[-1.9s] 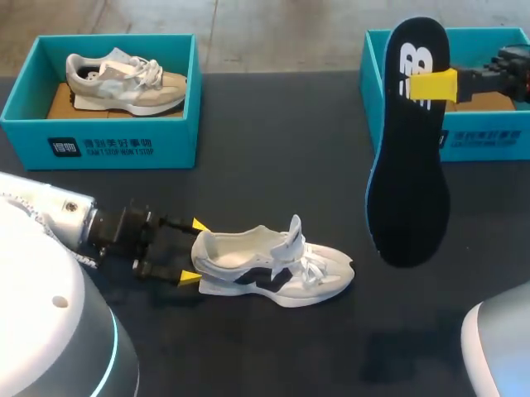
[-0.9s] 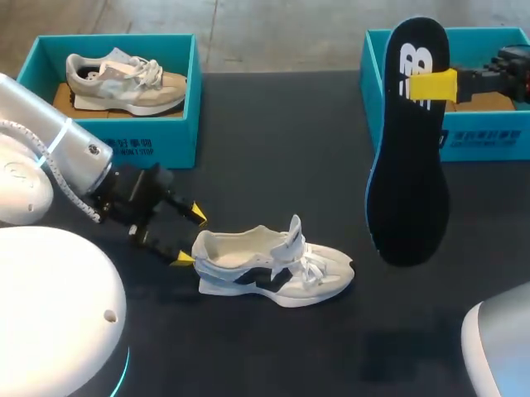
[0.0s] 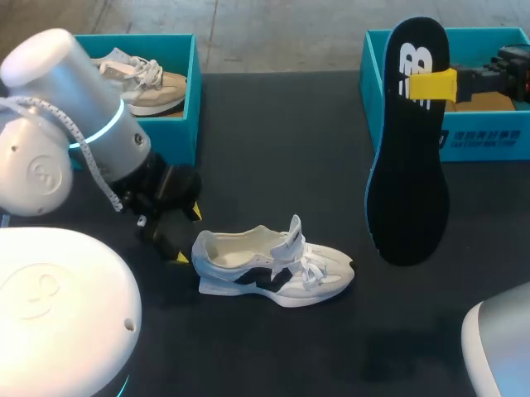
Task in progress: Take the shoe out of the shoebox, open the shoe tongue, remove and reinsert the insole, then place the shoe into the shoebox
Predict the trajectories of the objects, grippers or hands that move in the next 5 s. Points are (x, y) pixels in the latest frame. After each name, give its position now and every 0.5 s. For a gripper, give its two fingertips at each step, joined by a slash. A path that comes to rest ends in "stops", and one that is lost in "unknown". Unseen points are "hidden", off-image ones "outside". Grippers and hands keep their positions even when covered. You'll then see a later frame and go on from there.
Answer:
white sneaker: (273, 266) (273, 266) (273, 266) (273, 266) (273, 266) (273, 266) (273, 264) (269, 259) (257, 251) (249, 254) (256, 260)
robot's left gripper: (195, 222)/(184, 260) (202, 229)/(192, 268) (214, 218)/(207, 257) (233, 204)/(229, 242) (253, 212)/(250, 249) (262, 228)/(260, 255) (266, 243)/(266, 244) (266, 241)/(266, 242) (254, 229)/(253, 230) (256, 238)/(255, 238) (265, 244)/(263, 244)

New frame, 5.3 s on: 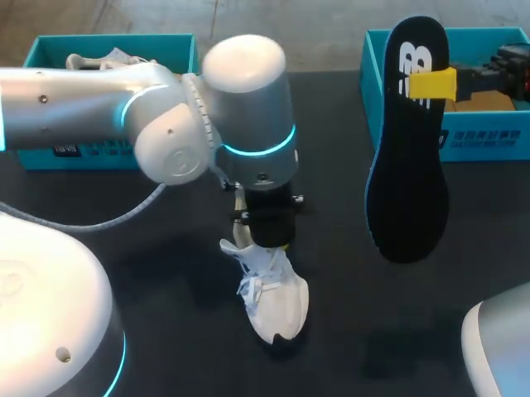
white sneaker: (270, 261) (279, 267) (279, 268) (278, 268) (272, 277) (266, 285) (268, 290) stops
robot's left gripper: (280, 246)/(278, 246) (292, 253)/(290, 253) (297, 256)/(295, 256) (291, 256)/(289, 256) (281, 264)/(279, 264) (278, 273)/(276, 273) (280, 277)/(279, 277) (301, 277)/(280, 278) (326, 247)/(280, 257) (324, 201)/(279, 222) (305, 185)/(264, 212)

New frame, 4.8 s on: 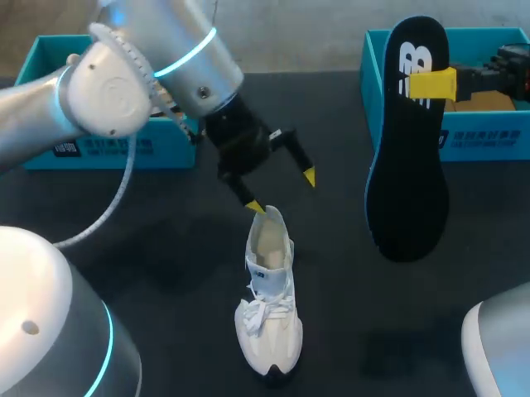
black and blue insole: (410, 144) (410, 144) (410, 144) (410, 144) (409, 141) (403, 129) (397, 117) (391, 101) (383, 76) (382, 78) (379, 88)
robot's left gripper: (309, 184)/(267, 209) (302, 184)/(264, 214) (298, 172)/(267, 202) (285, 145)/(267, 180) (273, 133)/(262, 171) (261, 128)/(258, 167) stops
robot's right gripper: (409, 88)/(409, 88) (409, 88)/(409, 88) (409, 88)/(409, 88) (409, 88)/(409, 88) (409, 88)/(409, 88) (409, 88)/(409, 88) (415, 77)/(414, 77) (388, 37)/(387, 37) (381, 16)/(380, 16) (376, 25)/(376, 26) (374, 30)/(374, 31)

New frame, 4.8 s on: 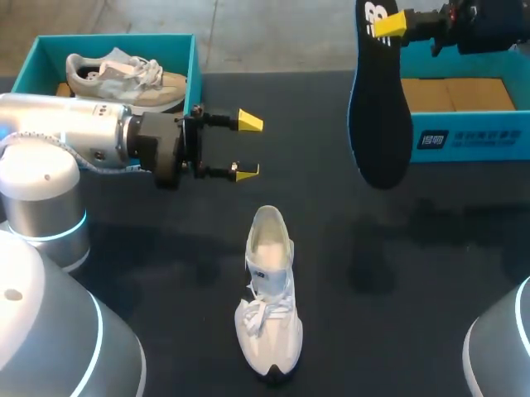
black and blue insole: (379, 88) (378, 88) (358, 110) (351, 110) (346, 109) stops
robot's left gripper: (261, 128)/(258, 167) (262, 128)/(258, 167) (261, 128)/(258, 167) (261, 128)/(258, 167) (261, 128)/(258, 167) (261, 128)/(258, 167) (261, 128)/(258, 167) (262, 118)/(262, 155) (292, 111)/(292, 144) (310, 109)/(311, 142) (328, 112)/(328, 145)
robot's right gripper: (374, 32)/(374, 33) (373, 31)/(372, 32) (353, 54)/(353, 55) (345, 56)/(345, 57) (337, 55)/(336, 56) stops

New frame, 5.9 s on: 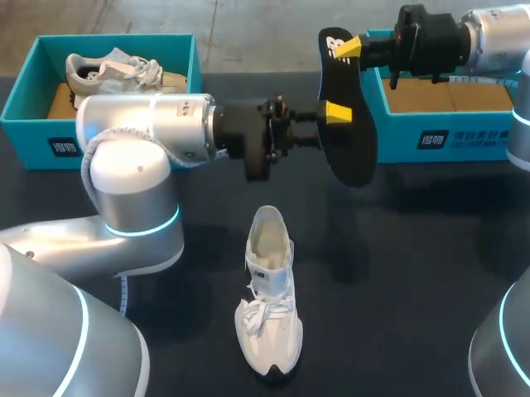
black and blue insole: (345, 108) (347, 106) (348, 105) (348, 105) (348, 104) (338, 109) (311, 121) (283, 132) (266, 142) (259, 144) (243, 140)
robot's left gripper: (351, 117)/(350, 133) (351, 121)/(350, 130) (350, 121)/(350, 127) (348, 123)/(348, 125) (349, 124)/(349, 126) (346, 120)/(346, 122) (316, 129)/(316, 131) (280, 145)/(280, 147) (263, 149)/(262, 151) (252, 149)/(252, 151) (238, 136)/(238, 139)
robot's right gripper: (335, 55)/(335, 56) (335, 55)/(335, 56) (335, 55)/(335, 56) (335, 55)/(335, 56) (335, 55)/(335, 56) (335, 36)/(333, 68) (345, 57)/(342, 100) (344, 78)/(339, 119) (344, 80)/(339, 121) (332, 107)/(326, 146) (332, 125)/(325, 161)

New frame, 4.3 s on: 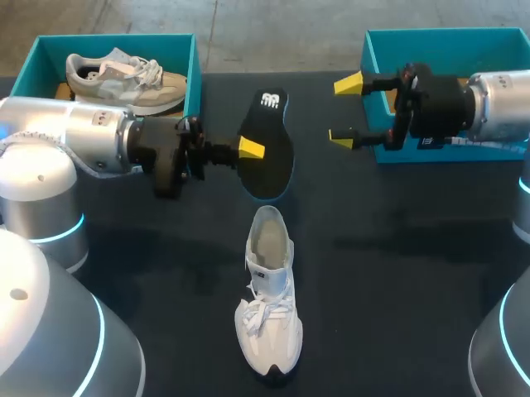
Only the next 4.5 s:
black and blue insole: (267, 146) (248, 141) (244, 141) (247, 142) (247, 146) (247, 146) (248, 154) (249, 160) (250, 165) (247, 161)
robot's left gripper: (263, 153)/(263, 156) (244, 137)/(244, 140) (241, 140)/(241, 144) (244, 132)/(243, 136) (243, 131)/(242, 134) (247, 128)/(246, 130) (244, 133)/(244, 134) (243, 130)/(243, 130) (248, 137)/(247, 137) (244, 131)/(244, 130)
robot's right gripper: (334, 92)/(330, 133) (331, 121)/(324, 158) stops

